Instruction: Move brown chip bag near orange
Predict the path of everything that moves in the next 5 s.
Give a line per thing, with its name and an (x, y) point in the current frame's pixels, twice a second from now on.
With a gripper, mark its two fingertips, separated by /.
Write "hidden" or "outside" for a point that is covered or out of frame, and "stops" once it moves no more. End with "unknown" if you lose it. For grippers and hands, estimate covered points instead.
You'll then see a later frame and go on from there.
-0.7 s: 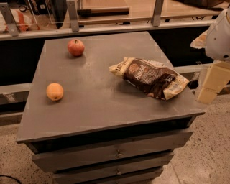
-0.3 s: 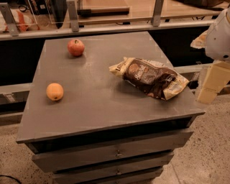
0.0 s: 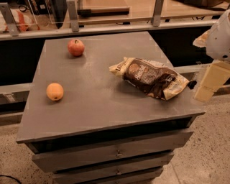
brown chip bag: (150, 77) (150, 77) (150, 77) (150, 77) (150, 77) (150, 77) (150, 77) (149, 77) (147, 77) (144, 75) (138, 72)
robot gripper: (196, 103)/(194, 43) (188, 101)/(200, 50) (183, 98)/(206, 55) (182, 98)/(206, 54) (179, 96)/(197, 55) (174, 94)/(186, 57) (168, 97)/(178, 61) (162, 99)/(170, 66) (159, 95)/(165, 72) (157, 87)/(160, 74) (153, 77)/(155, 68)

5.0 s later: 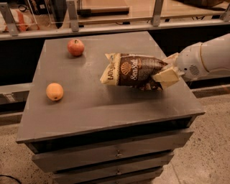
brown chip bag: (138, 72) (126, 69) (113, 66) (102, 64) (93, 63) (85, 64) (85, 65) (87, 71) (88, 74) stops
robot gripper: (153, 77)/(155, 68) (140, 75)/(142, 66) (127, 72)/(129, 64) (116, 69)/(119, 61) (107, 69)/(110, 61) (100, 69)/(103, 61) (100, 71)/(102, 63) (98, 73)/(103, 61) (97, 78)/(112, 54) (100, 82)/(126, 47) (111, 81)/(137, 45)

